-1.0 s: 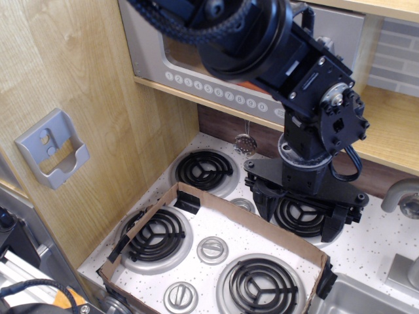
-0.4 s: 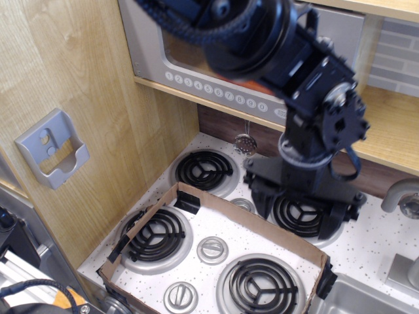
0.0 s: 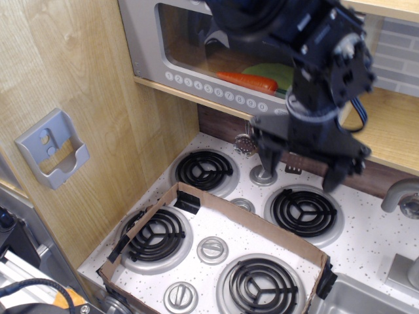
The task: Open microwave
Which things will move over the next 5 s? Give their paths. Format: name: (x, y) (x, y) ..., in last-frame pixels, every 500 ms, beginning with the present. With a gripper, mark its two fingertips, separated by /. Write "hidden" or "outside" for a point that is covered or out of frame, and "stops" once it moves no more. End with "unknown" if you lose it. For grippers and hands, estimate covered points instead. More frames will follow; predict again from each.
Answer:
gray microwave door: (235, 52) (235, 52) (235, 52) (235, 52) (235, 52) (234, 54) (227, 61) stops
black robot gripper: (269, 173)/(328, 192) (258, 130)/(310, 148) (253, 100)/(300, 120) (268, 90)/(309, 108) (282, 80)/(319, 96) (288, 91)/(314, 101) (267, 113)/(306, 126) (276, 166)/(339, 184) (348, 186)/(414, 216) (389, 148)/(418, 175) (387, 111)/(418, 144)

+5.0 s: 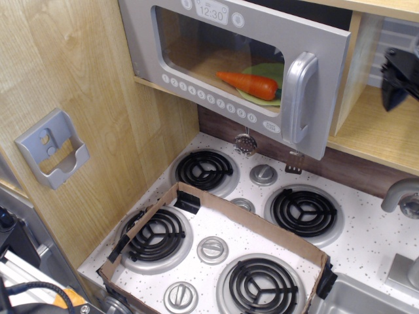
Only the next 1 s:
gray microwave door: (229, 60) (226, 62) (211, 74)
black robot gripper: (387, 111)/(418, 144) (354, 108)/(392, 142) (282, 110)/(316, 140)

